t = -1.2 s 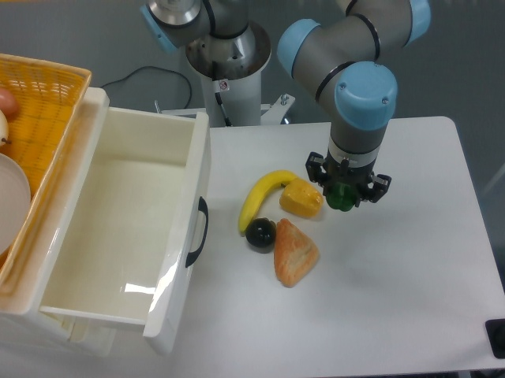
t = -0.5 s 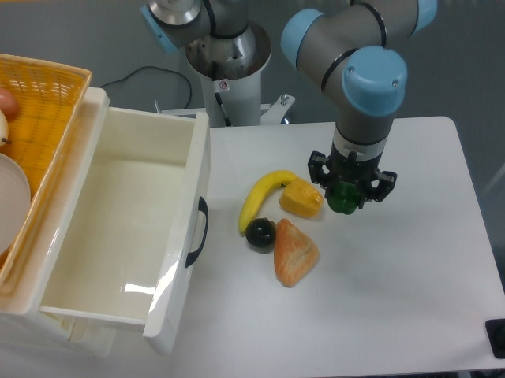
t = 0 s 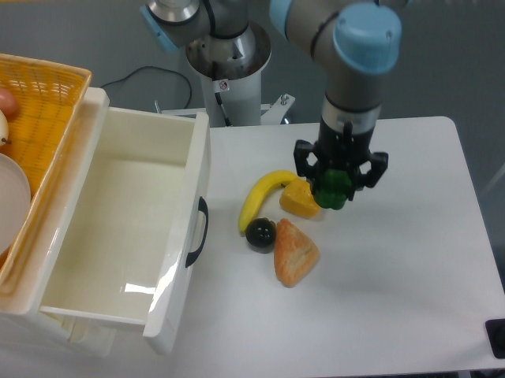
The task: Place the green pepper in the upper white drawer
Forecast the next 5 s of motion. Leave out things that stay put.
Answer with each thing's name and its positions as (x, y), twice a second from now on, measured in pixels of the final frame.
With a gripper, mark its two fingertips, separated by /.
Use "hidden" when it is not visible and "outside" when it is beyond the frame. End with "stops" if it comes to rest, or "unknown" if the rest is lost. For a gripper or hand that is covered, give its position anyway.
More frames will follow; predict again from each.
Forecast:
green bell pepper: (332, 187) (301, 164) (246, 161) (192, 166) (167, 178) (143, 190) (127, 203) (124, 227) (118, 248) (107, 250) (96, 252)
gripper: (345, 196)/(318, 192) (321, 171)/(291, 169) (255, 170)/(223, 167) (201, 176)/(169, 171) (167, 183)/(136, 177) (149, 198)/(119, 191) (138, 213)/(109, 206) (138, 221)/(106, 212) (148, 222)/(104, 210) (154, 219)/(103, 207) (204, 221)/(147, 214)

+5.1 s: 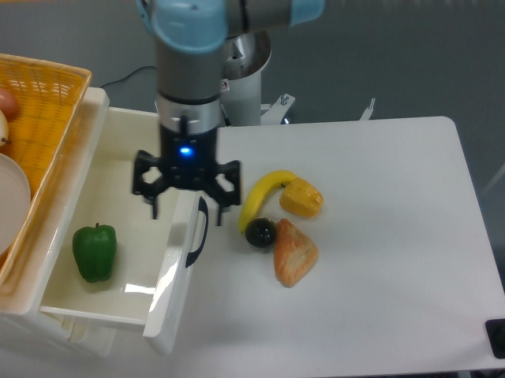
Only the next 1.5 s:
gripper: (213, 221)/(155, 214) (293, 220)/(236, 222) (353, 227)/(302, 228) (378, 233)/(332, 219)

